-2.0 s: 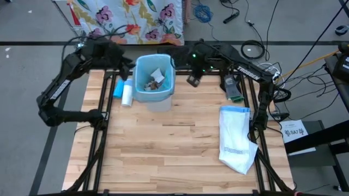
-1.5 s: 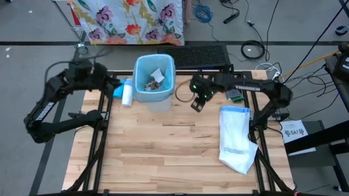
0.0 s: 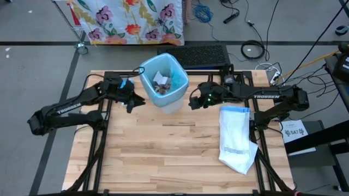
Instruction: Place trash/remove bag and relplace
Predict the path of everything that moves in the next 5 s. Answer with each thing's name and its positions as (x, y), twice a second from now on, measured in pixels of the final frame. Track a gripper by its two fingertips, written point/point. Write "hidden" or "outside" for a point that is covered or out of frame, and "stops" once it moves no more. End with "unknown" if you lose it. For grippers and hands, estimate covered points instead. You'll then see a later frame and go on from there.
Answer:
robot's left gripper: (144, 100)/(145, 103) (144, 100)/(145, 102) (147, 95)/(148, 97) (156, 113)/(157, 114) (156, 123)/(157, 124) (156, 116)/(157, 116) (156, 105)/(157, 105) (161, 100)/(163, 101) (151, 86)/(152, 87) (143, 71)/(144, 72) (145, 80)/(145, 80)
robot's right gripper: (189, 105)/(192, 104) (190, 104)/(193, 103) (190, 107)/(192, 105) (193, 115)/(196, 112) (195, 117)/(198, 114) (195, 118)/(197, 115) (195, 118)/(197, 115) (195, 117)/(197, 115) (192, 116)/(194, 113) stops

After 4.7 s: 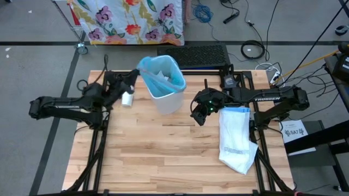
white plastic trash bin: (163, 85) (163, 85) (163, 85) (163, 85) (163, 85) (163, 85) (163, 85) (163, 85) (163, 85) (163, 85) (155, 89)
robot's left gripper: (138, 68)/(139, 69) (149, 87)/(149, 87) (144, 78)/(144, 79) (146, 83)/(147, 85) (144, 83)/(145, 85) (134, 81)/(136, 87) (145, 84)/(146, 91) (144, 79)/(146, 86) (146, 79)/(148, 87) (149, 81)/(150, 86) (143, 71)/(143, 71)
robot's right gripper: (191, 116)/(192, 113) (191, 116)/(192, 113) (191, 116)/(192, 113) (190, 115)/(192, 112) (190, 113)/(193, 111) (189, 110)/(191, 109) (188, 109)/(191, 108) stops

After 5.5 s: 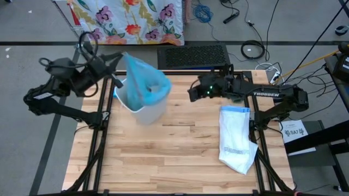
blue drawstring trash bag: (146, 84) (145, 88) (144, 93) (144, 93) (143, 94) (143, 95) (144, 95) (143, 91) (141, 90) (140, 92) (138, 93)
robot's left gripper: (127, 51)/(127, 51) (134, 56)/(134, 56) (130, 63)/(130, 63) (131, 73)/(131, 73) (129, 76)/(129, 76) (126, 75)/(126, 75) (126, 75)/(126, 75) (130, 72)/(130, 72) (129, 57)/(129, 57) (139, 72)/(139, 72) (128, 81)/(128, 81)
robot's right gripper: (188, 92)/(191, 90) (183, 99)/(185, 98) (179, 109)/(181, 108) (166, 113)/(169, 113) (161, 112)/(163, 111) (163, 103)/(165, 103) (164, 100)/(164, 100) (167, 89)/(167, 89) (163, 69)/(163, 69) (144, 72)/(144, 72) (145, 77)/(145, 77)

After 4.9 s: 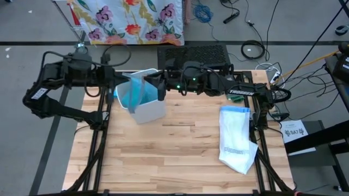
robot's left gripper: (130, 78)/(130, 78) (124, 87)/(124, 87) (125, 85)/(126, 87) (121, 88)/(121, 92) (121, 87)/(121, 93) (122, 81)/(122, 82) (125, 74)/(125, 74) (134, 76)/(134, 77) (128, 77)/(128, 82) (124, 76)/(125, 81) (117, 74)/(118, 79)
robot's right gripper: (145, 76)/(145, 76) (143, 84)/(143, 84) (143, 89)/(143, 89) (142, 84)/(142, 84) (139, 83)/(139, 83) (140, 80)/(140, 80) (139, 72)/(139, 72) (138, 75)/(138, 75) (138, 78)/(138, 78) (138, 76)/(138, 76) (138, 74)/(138, 74)

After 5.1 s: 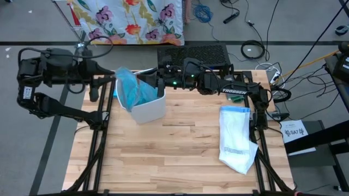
blue drawstring trash bag: (136, 90) (136, 88) (138, 86) (141, 88) (141, 89) (142, 88) (142, 88) stops
robot's left gripper: (117, 74)/(118, 79) (117, 63)/(117, 63) (127, 59)/(127, 59) (135, 64)/(135, 64) (139, 65)/(139, 65) (141, 65)/(141, 66) (140, 68)/(141, 74) (129, 64)/(131, 71) (135, 66)/(136, 73) (145, 75)/(145, 82) (131, 67)/(132, 74)
robot's right gripper: (138, 74)/(138, 74) (138, 71)/(138, 71) (140, 60)/(140, 60) (138, 70)/(139, 67) (138, 70)/(140, 66) (140, 68)/(140, 67) (139, 71)/(139, 71) (140, 67)/(140, 67) (140, 63)/(140, 63) (145, 50)/(145, 50) (144, 60)/(144, 60)

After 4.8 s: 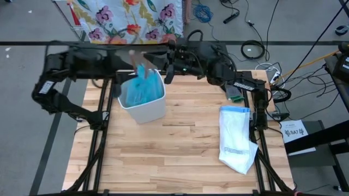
blue drawstring trash bag: (143, 85) (143, 86) (144, 87) (145, 88) (144, 87) (142, 86) (141, 84) (142, 75) (153, 46) (203, 49) (197, 72)
robot's left gripper: (137, 69)/(138, 76) (126, 69)/(128, 76) (125, 71)/(126, 78) (126, 79)/(127, 85) (129, 84)/(130, 90) (139, 76)/(140, 82) (138, 73)/(140, 79) (124, 66)/(125, 72) (112, 65)/(113, 71) (106, 65)/(108, 70) (99, 67)/(101, 71)
robot's right gripper: (145, 52)/(145, 52) (144, 64)/(145, 61) (156, 60)/(158, 51) (182, 81)/(186, 74) (168, 89)/(172, 81) (145, 84)/(147, 77) (127, 80)/(127, 78) (132, 70)/(132, 70) (164, 11)/(164, 11) (193, 22)/(193, 22) (206, 48)/(206, 48)

